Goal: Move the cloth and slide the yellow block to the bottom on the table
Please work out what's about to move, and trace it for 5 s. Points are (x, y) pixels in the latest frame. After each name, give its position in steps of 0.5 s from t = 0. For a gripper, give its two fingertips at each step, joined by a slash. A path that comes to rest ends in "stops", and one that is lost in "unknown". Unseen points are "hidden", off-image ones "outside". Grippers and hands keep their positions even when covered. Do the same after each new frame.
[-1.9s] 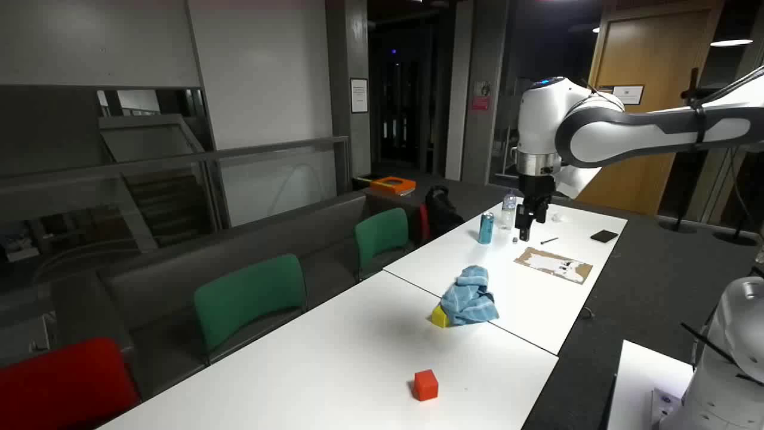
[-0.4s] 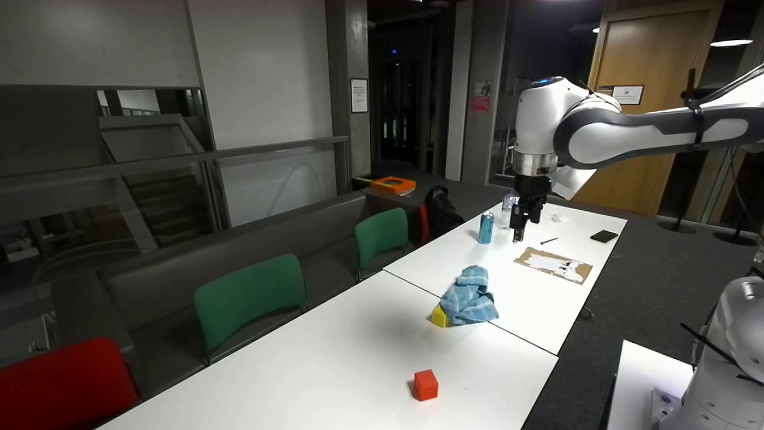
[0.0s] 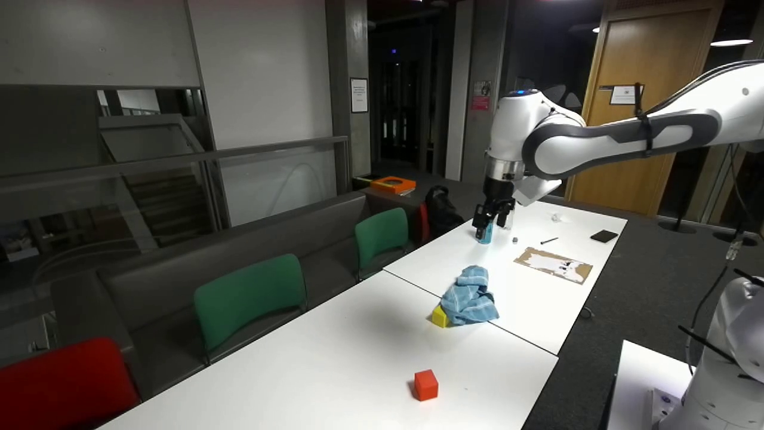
gripper: (499, 225)/(480, 238) (488, 235)/(466, 244) (501, 243)/(479, 252) (500, 244)/(479, 254) (497, 247)/(477, 258) (502, 250)/(483, 258) (495, 257)/(477, 259) (504, 260)/(488, 268) (503, 260)/(489, 268) (502, 262)/(489, 273) (493, 266)/(483, 277)

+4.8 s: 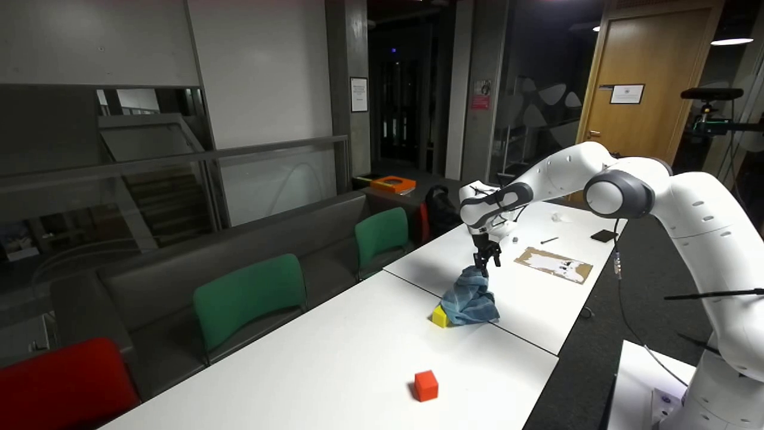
blue striped cloth: (469, 299) (469, 299) (470, 298) (471, 298) (472, 298) (483, 295) (492, 294) stops
gripper: (498, 267)/(487, 277) (485, 263)/(476, 274) (486, 269)/(479, 281) (485, 274)/(480, 283) (489, 275)/(488, 277) (509, 273)/(509, 274) (524, 279)/(523, 279) (524, 278)/(516, 283) (507, 268)/(493, 276) (493, 266)/(479, 276) (490, 267)/(476, 277)

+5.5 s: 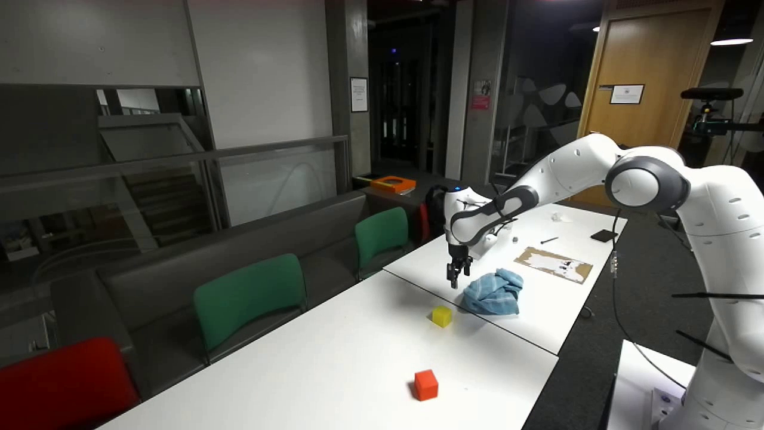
yellow block: (442, 315) (442, 315) (442, 315) (442, 315) (442, 315) (442, 315) (442, 315) (442, 315) (443, 316) (448, 318) (460, 322)
gripper: (467, 275)/(455, 288) (454, 282)/(446, 298) (444, 277)/(437, 292) (444, 277)/(437, 291) (441, 279)/(434, 293) (428, 288)/(422, 302) (424, 297)/(421, 304) (422, 300)/(422, 300) (424, 307)/(424, 307) (438, 318)/(438, 318) (454, 320)/(454, 320)

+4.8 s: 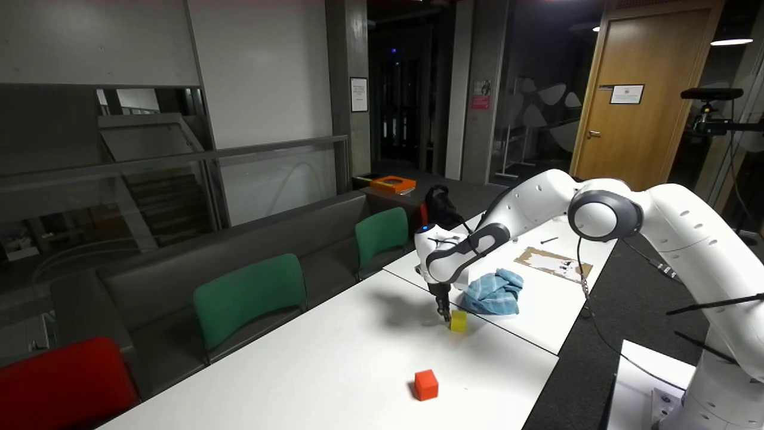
yellow block: (458, 321) (463, 323) (468, 324) (474, 325) (485, 327) (484, 327) (483, 327) (483, 327) (483, 327) (486, 328) (495, 332)
gripper: (448, 321)/(448, 321) (454, 316)/(454, 316) (450, 315)/(450, 315) (464, 321)/(464, 321) (480, 324)/(480, 324) (471, 315)/(471, 315) (468, 305)/(468, 305) (461, 310)/(461, 311) (463, 314)/(463, 314) (470, 318)/(470, 318) (481, 328)/(482, 328)

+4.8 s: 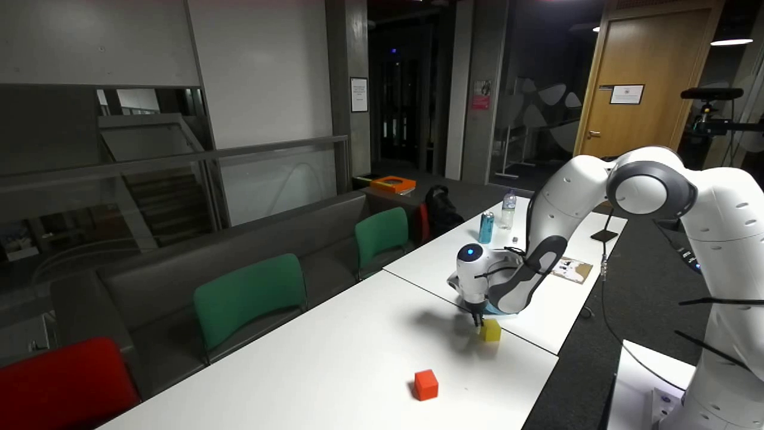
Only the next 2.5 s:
yellow block: (491, 330) (502, 335) (511, 339) stops
gripper: (477, 324)/(477, 324) (488, 332)/(488, 332) (498, 335)/(498, 335) (489, 332)/(489, 332) (466, 318)/(466, 318) (462, 303)/(462, 303)

